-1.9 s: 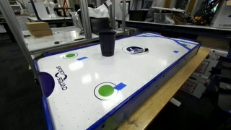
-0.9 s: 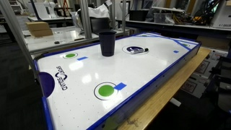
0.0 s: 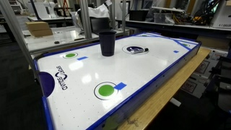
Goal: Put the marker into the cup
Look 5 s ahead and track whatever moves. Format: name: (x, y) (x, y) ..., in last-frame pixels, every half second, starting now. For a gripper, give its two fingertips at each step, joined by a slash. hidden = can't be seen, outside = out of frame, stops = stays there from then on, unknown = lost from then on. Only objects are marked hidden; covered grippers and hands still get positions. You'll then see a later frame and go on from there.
gripper: outside outside outside outside (145, 6)/(157, 7) (142, 20)/(154, 20) (139, 25)/(152, 25) (136, 30)/(147, 30) (137, 33)/(145, 35) (133, 33)/(141, 38) (134, 34)/(142, 39)

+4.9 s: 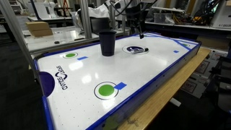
white marker with black cap: (139, 51) (139, 51) (139, 51) (139, 51) (139, 51) (139, 51) (139, 49) (139, 45) (137, 38) (134, 34) (133, 31)
gripper: (133, 33)/(141, 38) (135, 40)/(144, 44) (141, 45)/(150, 50) (141, 47)/(150, 52) (142, 49)/(147, 52) (144, 50)/(145, 51) (143, 50)/(145, 50) (143, 46)/(145, 47) (141, 37)/(143, 37) (137, 39)/(139, 40) (134, 35)/(136, 36)

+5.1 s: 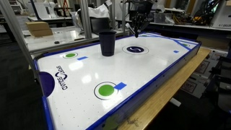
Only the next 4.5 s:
white marker with black cap: (132, 30) (131, 31) (116, 24) (109, 15) (103, 22) hidden hidden hidden hidden hidden
dark plastic cup: (108, 44) (108, 44) (108, 44) (108, 44) (108, 44) (108, 44) (106, 44) (105, 38) (105, 41) (105, 44)
gripper: (134, 35)/(136, 35) (134, 35)/(136, 36) (116, 30)/(118, 31) (111, 21)/(112, 22) (104, 29)/(105, 30) (103, 35)/(104, 36) (102, 31)/(106, 35) (100, 24)/(106, 29) (101, 28)/(106, 32) (102, 30)/(104, 31)

